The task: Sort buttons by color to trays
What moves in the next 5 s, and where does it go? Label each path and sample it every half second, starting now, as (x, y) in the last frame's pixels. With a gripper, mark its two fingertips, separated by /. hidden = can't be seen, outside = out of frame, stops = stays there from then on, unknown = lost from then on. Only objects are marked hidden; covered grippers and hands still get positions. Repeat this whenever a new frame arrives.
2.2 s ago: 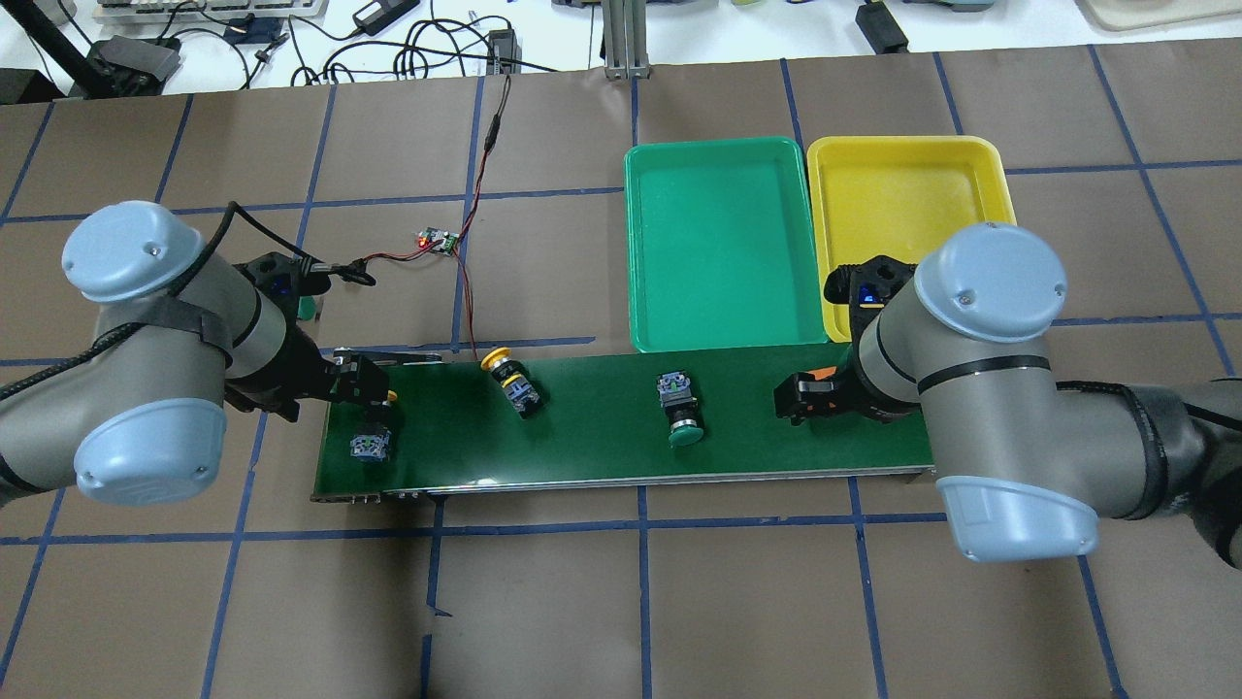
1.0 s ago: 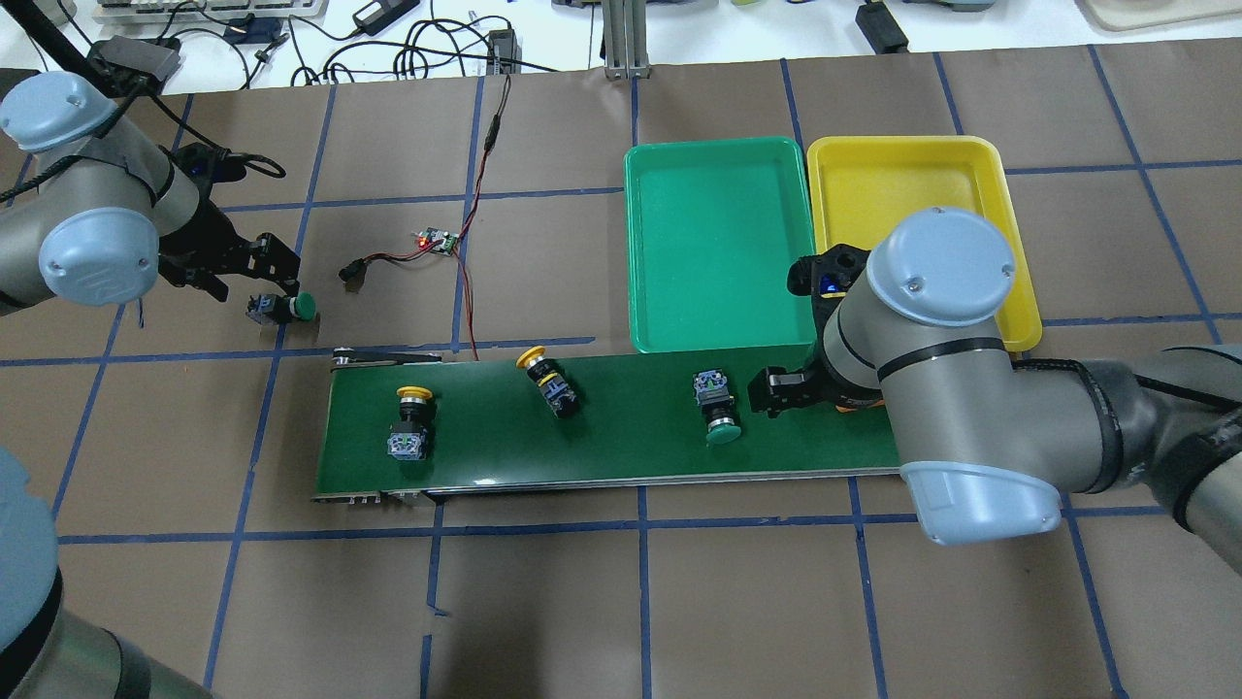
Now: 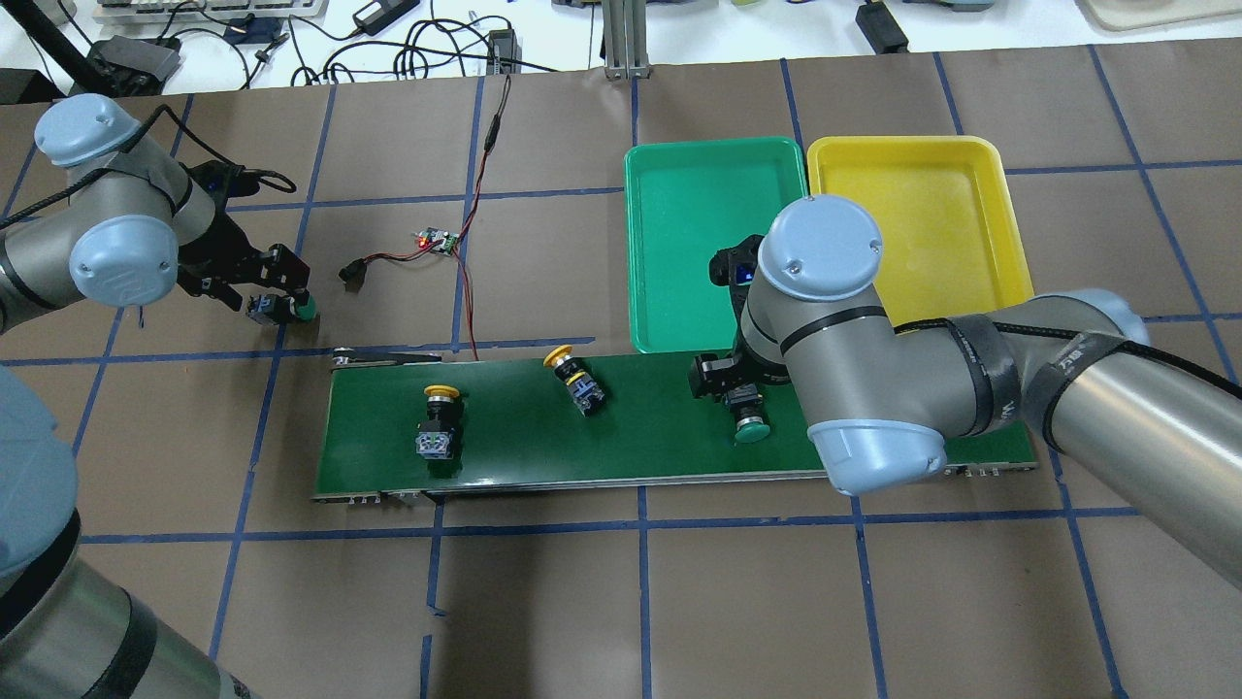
green push button: (745, 404) (757, 401) (754, 377) (735, 299) (700, 241) (689, 254) stops
green push button: (283, 307) (283, 307) (280, 306) (274, 310) (313, 346) (353, 384) (361, 402) (368, 411) (384, 408) (397, 410) (411, 409)
yellow push button: (574, 379) (591, 379) (605, 378) (617, 377) (635, 377) (649, 377) (662, 376) (675, 375) (690, 374) (704, 373) (717, 373)
yellow push button: (439, 423) (453, 421) (467, 421) (479, 421) (498, 419) (513, 419) (527, 419) (540, 417) (554, 417) (568, 415) (582, 415)
plain orange cylinder: hidden hidden hidden (945, 380) (964, 379) (979, 378) (993, 377) (1005, 377) hidden hidden hidden
robot's left gripper: (242, 304)/(303, 299) (247, 309)/(307, 303) (252, 311)/(301, 306) (233, 308)/(288, 300) (286, 354)/(346, 345) (325, 397)/(386, 391) (327, 402)/(388, 397) (321, 403)/(393, 397) (311, 389)/(386, 382) (259, 323)/(343, 317) (184, 297)/(285, 295)
robot's right gripper: (718, 390)/(792, 376) (736, 398)/(773, 391) (733, 367)/(765, 360) (705, 244)/(736, 238) (692, 222)/(730, 215) (693, 210)/(763, 199) (775, 213)/(856, 200) (802, 331)/(882, 319) (796, 373)/(873, 361) (791, 375)/(868, 363) (749, 392)/(824, 373)

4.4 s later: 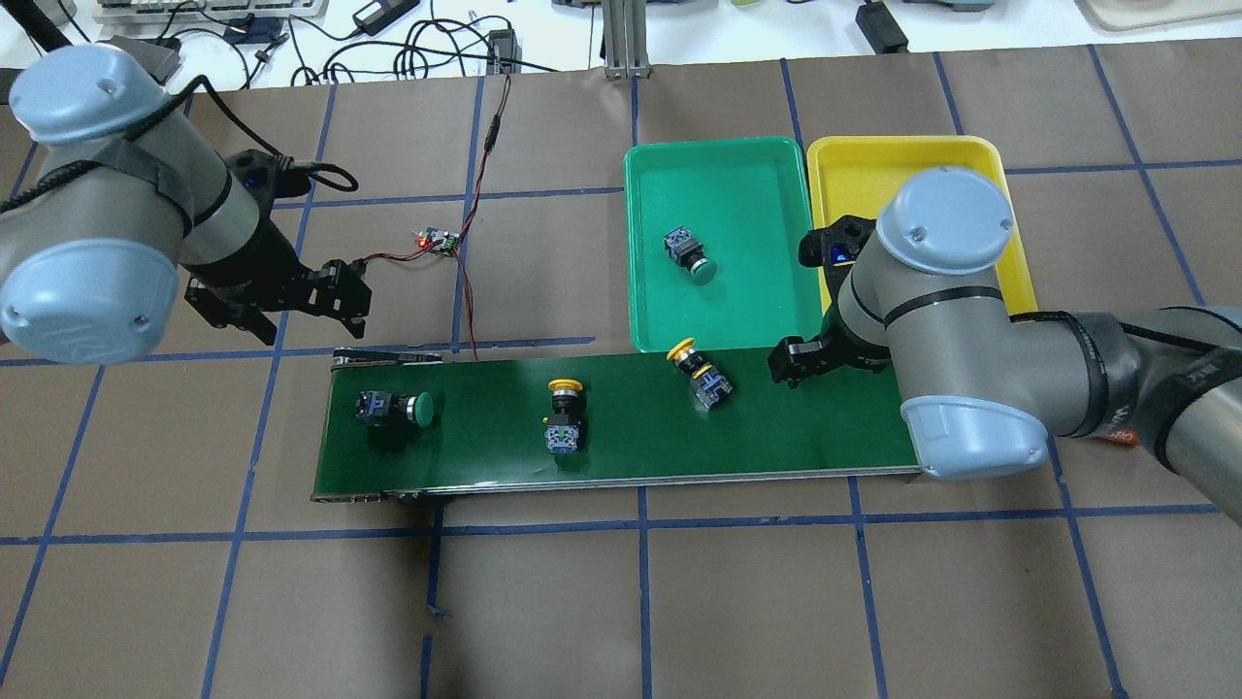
green push button: (394, 410) (408, 409) (422, 408) (436, 408) (449, 408) (463, 406) (476, 406) (487, 406) (501, 404) (508, 404) (525, 403)
yellow push button: (701, 373) (714, 373) (727, 373) (741, 372) (764, 358) (836, 281) (937, 235) (992, 241) (990, 274) stops
yellow push button: (565, 415) (579, 415) (593, 415) (606, 415) (619, 414) (634, 414) (646, 412) (658, 412) (672, 412) (681, 412) (697, 411)
robot's left gripper: (277, 340)/(358, 333) (189, 295)/(287, 293) (246, 299)/(348, 299) (279, 299)/(379, 301) stops
robot's right gripper: (793, 376)/(870, 364) (762, 384)/(838, 368) (725, 403)/(798, 380) (727, 400)/(786, 379) (744, 368)/(772, 359) (788, 281)/(814, 275) (939, 235)/(965, 233) (984, 250)/(1011, 248) (970, 248)/(1033, 242) (951, 249)/(1027, 240) (868, 311)/(949, 302)

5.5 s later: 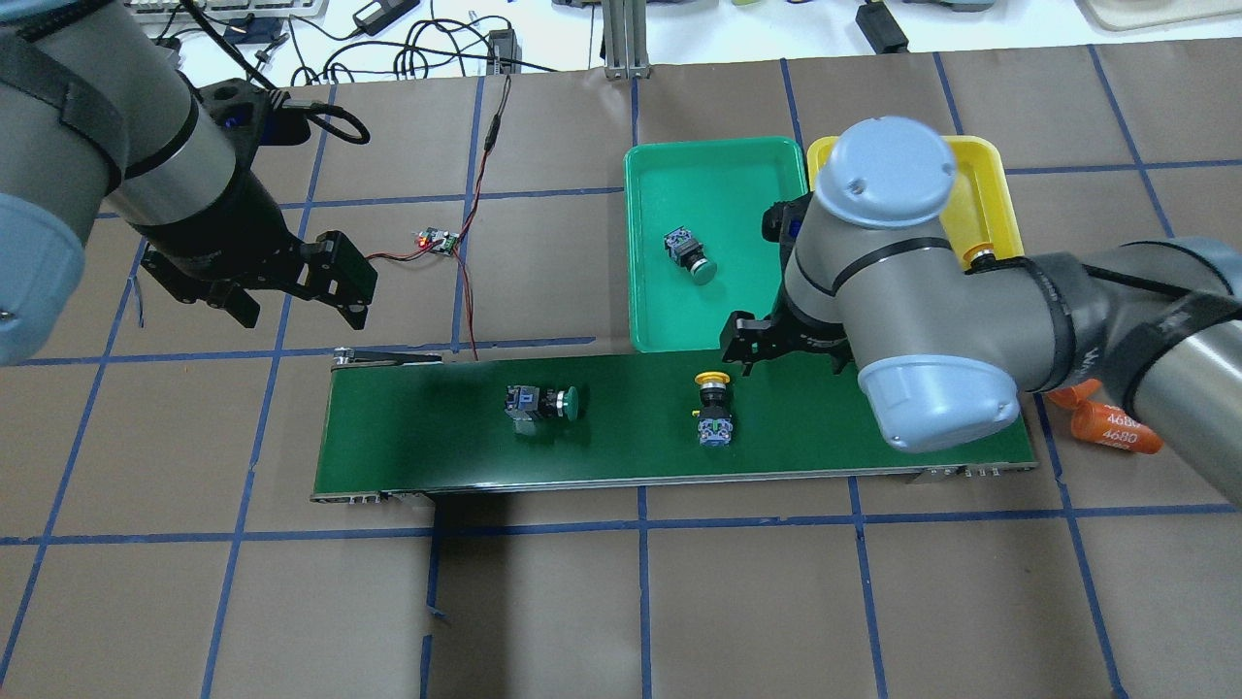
green push button: (541, 402) (556, 401) (570, 400) (584, 400) (600, 400) (616, 398) (630, 397) (644, 397) (658, 396) (671, 396) (692, 394)
yellow push button: (714, 410) (727, 409) (739, 408) (743, 400) (811, 299) (913, 240) (943, 244) (952, 263) (961, 282) (961, 282) hidden
robot's right gripper: (752, 363)/(834, 363) (685, 396)/(760, 396) (705, 418)/(772, 413) (730, 403)/(764, 400) (785, 311)/(820, 307) (893, 244)/(925, 235) (951, 261)/(979, 251) (945, 281)/(988, 267) (948, 273)/(1003, 256) (902, 304)/(967, 279) (859, 410)/(926, 376)

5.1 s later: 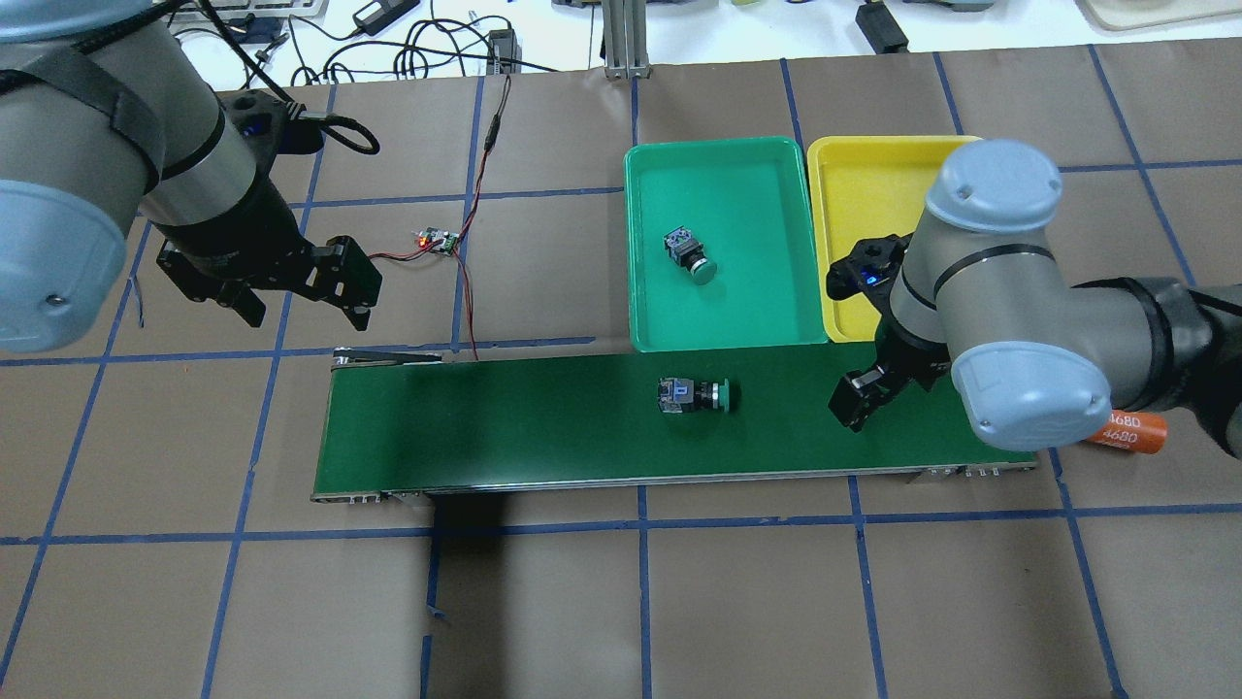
green push button: (695, 394) (710, 393) (725, 392) (712, 387) (718, 384) (728, 382) (734, 363) (745, 296) (775, 256) (769, 264) (769, 264)
robot's right gripper: (853, 419)/(919, 384) (823, 441)/(871, 387) (807, 422)/(831, 355) (756, 402)/(772, 333) (751, 408)/(765, 340) (748, 410)/(759, 353) (749, 387)/(753, 361) (759, 308)/(764, 283) (797, 265)/(803, 238) (805, 247)/(821, 180) (826, 207)/(845, 127)

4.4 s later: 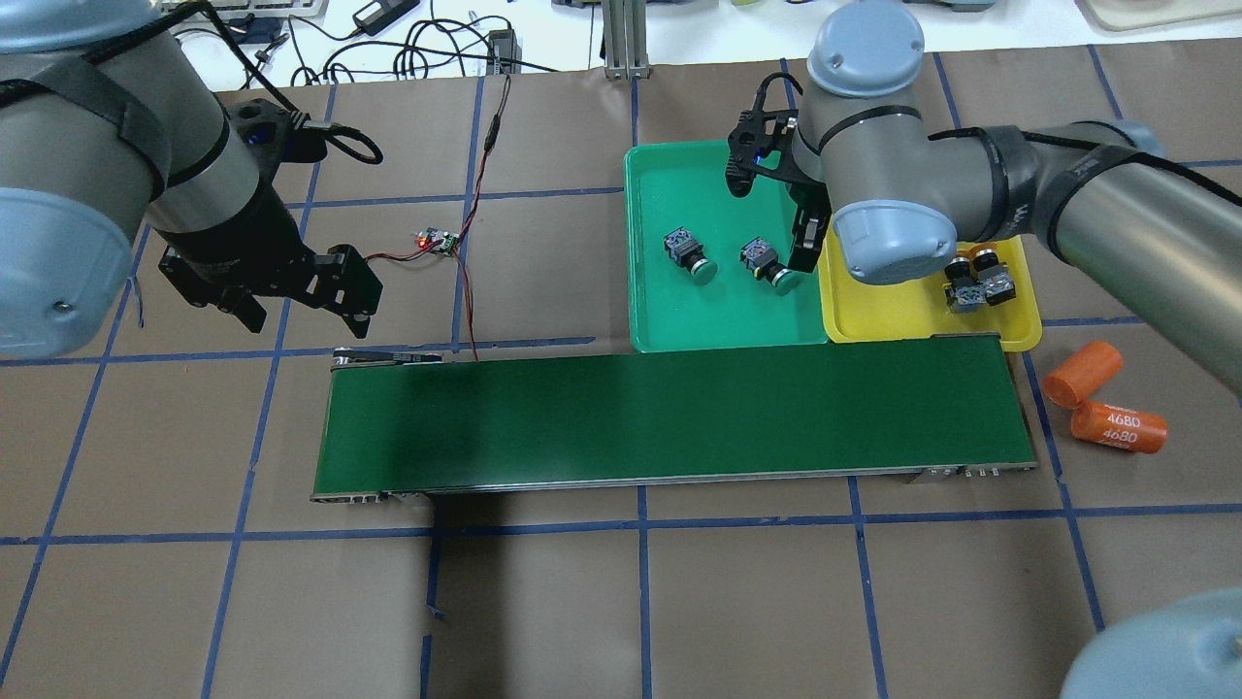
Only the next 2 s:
robot's right gripper: (801, 256)/(815, 197) (820, 210)/(838, 133) (826, 202)/(870, 125) (812, 186)/(892, 132) (805, 169)/(907, 150)

